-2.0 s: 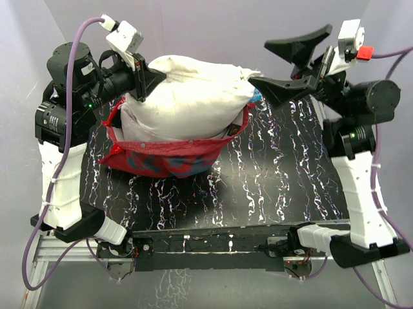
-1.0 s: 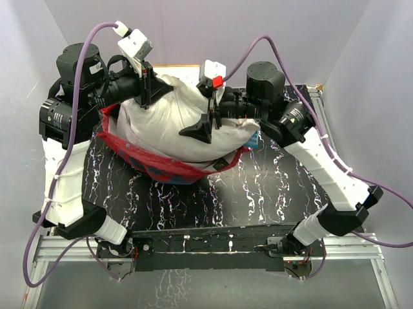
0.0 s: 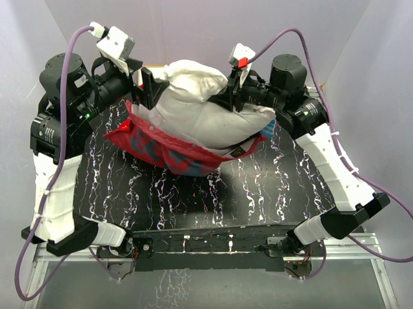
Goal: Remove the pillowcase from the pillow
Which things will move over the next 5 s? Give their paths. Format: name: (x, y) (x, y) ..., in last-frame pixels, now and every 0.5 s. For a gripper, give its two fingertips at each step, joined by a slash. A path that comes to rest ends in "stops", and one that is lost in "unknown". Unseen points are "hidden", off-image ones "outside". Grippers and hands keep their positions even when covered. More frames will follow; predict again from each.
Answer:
white pillow: (199, 116) (204, 115) (208, 113) (210, 111) (205, 111) (189, 117) (188, 121) (193, 110) (197, 100) (198, 102) (199, 103)
red patterned pillowcase: (180, 144) (183, 142) (186, 140) (194, 145) (195, 149) (184, 153) (185, 154) (186, 148) (188, 143) (186, 144) (185, 146)
robot's left gripper: (143, 63)/(168, 80) (143, 81)/(167, 93) (137, 93)/(158, 104) (137, 110)/(154, 119) (133, 90)/(155, 107) (153, 70)/(168, 91) (176, 93)/(178, 96) (179, 73)/(181, 75) (173, 61)/(175, 63) (174, 62)/(177, 63) (175, 67)/(177, 69)
robot's right gripper: (206, 96)/(208, 93) (212, 96)/(213, 92) (219, 88)/(221, 85) (220, 85)/(221, 82) (218, 79)/(218, 76) (182, 94)/(183, 92) (176, 98)/(177, 96) (238, 65)/(254, 58) (257, 94)/(276, 91) (241, 104)/(253, 103) (244, 117)/(253, 119)

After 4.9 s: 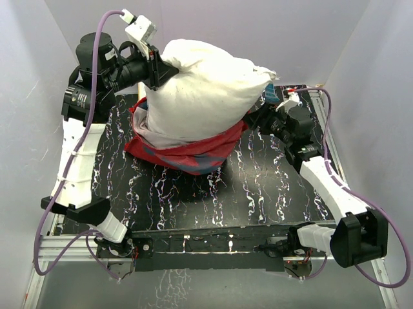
white pillow: (199, 103) (200, 102) (197, 99) (193, 104) (192, 112) (188, 119) (194, 122) (205, 122) (206, 120) (212, 111) (219, 108)
red patterned pillowcase: (185, 145) (184, 147) (183, 146) (184, 149) (184, 153) (180, 153) (177, 150) (176, 147) (177, 148) (182, 145) (187, 143)
robot's left gripper: (175, 66)/(177, 68) (173, 68)/(175, 70) (167, 54)/(169, 56) (168, 64)/(171, 66) (173, 71)/(175, 73) (176, 75)/(178, 77) (170, 76)/(183, 92) (148, 116)/(164, 123) (144, 124)/(148, 125) (132, 113)/(149, 125) (124, 151)/(138, 162)
robot's right gripper: (244, 116)/(254, 118) (246, 121)/(254, 124) (256, 89)/(273, 93) (244, 52)/(261, 26) (181, 97)/(187, 69) (173, 109)/(180, 88) (197, 107)/(199, 104) (215, 109)/(217, 106) (216, 111)/(217, 108) (237, 92)/(238, 90) (241, 88)/(242, 86)

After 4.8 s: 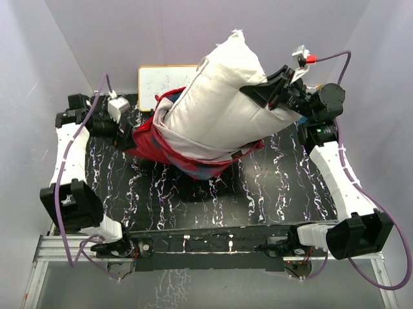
white pillow: (219, 107) (217, 111) (221, 108) (225, 105) (230, 102) (237, 98) (246, 102) (259, 117) (258, 117) (254, 112) (258, 111)
red patterned pillowcase: (187, 143) (188, 144) (190, 145) (181, 142) (172, 139) (166, 137) (169, 139) (197, 146) (195, 146) (191, 146) (178, 142)
robot's left gripper: (124, 135)/(138, 146) (123, 143)/(137, 156) (127, 144)/(136, 160) (140, 157)/(140, 158) (101, 119)/(102, 119) (78, 134)/(79, 134) (75, 131)/(76, 131) (158, 154)/(165, 174) (171, 176)/(175, 196) (166, 185)/(167, 186) (116, 171)/(117, 172)
robot's right gripper: (242, 86)/(243, 84) (240, 91)/(241, 89) (238, 88)/(238, 85) (240, 82)/(240, 80) (254, 60)/(256, 60) (285, 57)/(287, 58) (296, 63)/(299, 64) (298, 78)/(300, 80) (291, 81)/(294, 82) (285, 74)/(288, 74) (288, 70)/(290, 71)

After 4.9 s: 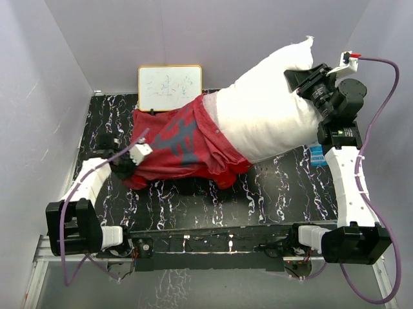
white pillow: (258, 112) (259, 107) (259, 102) (270, 93) (269, 103) (253, 123) (245, 140) (248, 145) (246, 145) (239, 143) (232, 141)
red patterned pillowcase: (185, 144) (159, 135) (133, 125) (104, 121) (111, 120) (138, 119) (140, 136) (143, 141) (142, 141) (139, 141) (137, 140)
robot's left gripper: (130, 174)/(130, 175) (80, 160)/(81, 161) (58, 110)/(59, 110) (38, 83)/(39, 83) (56, 53)/(58, 53) (100, 71)/(101, 72) (96, 104)/(114, 111) (92, 92)/(116, 98) (120, 161)/(139, 159) (121, 160)/(139, 157) (128, 156)/(147, 156)
robot's right gripper: (288, 71)/(290, 72) (302, 62)/(303, 63) (316, 57)/(318, 58) (310, 33)/(310, 32) (306, 38)/(307, 38) (302, 85)/(303, 87) (302, 109)/(312, 120) (346, 84)/(366, 105) (322, 133)/(340, 150) (302, 150)/(321, 163) (288, 143)/(309, 149)

